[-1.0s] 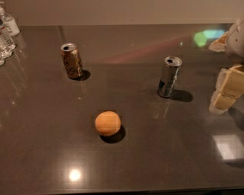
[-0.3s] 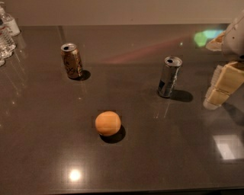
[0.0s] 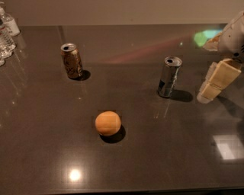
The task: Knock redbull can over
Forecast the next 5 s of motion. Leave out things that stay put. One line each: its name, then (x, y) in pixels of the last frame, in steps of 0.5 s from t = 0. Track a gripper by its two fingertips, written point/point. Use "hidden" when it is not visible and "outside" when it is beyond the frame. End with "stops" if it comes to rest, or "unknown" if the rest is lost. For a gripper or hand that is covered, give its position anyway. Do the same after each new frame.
slim silver Red Bull can: (169, 77) (169, 77) (169, 77) (169, 77) (169, 77) (169, 77) (170, 75) (171, 72) (173, 72) (180, 77) (188, 82)
robot gripper: (201, 99)/(204, 46) (193, 94)/(201, 46) (183, 90)/(195, 46) (175, 88)/(189, 48) (169, 88)/(183, 50) (163, 86)/(175, 55) (162, 81)/(172, 56) (162, 75)/(171, 56) (162, 74)/(169, 59) (169, 81)/(175, 65) (177, 87)/(181, 71)

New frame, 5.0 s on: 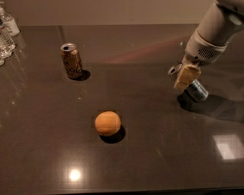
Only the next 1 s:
slim silver Red Bull can: (188, 82) (189, 86) (189, 88)
robot gripper: (177, 87)/(181, 71) (178, 92)/(182, 75) (177, 94)/(181, 78)

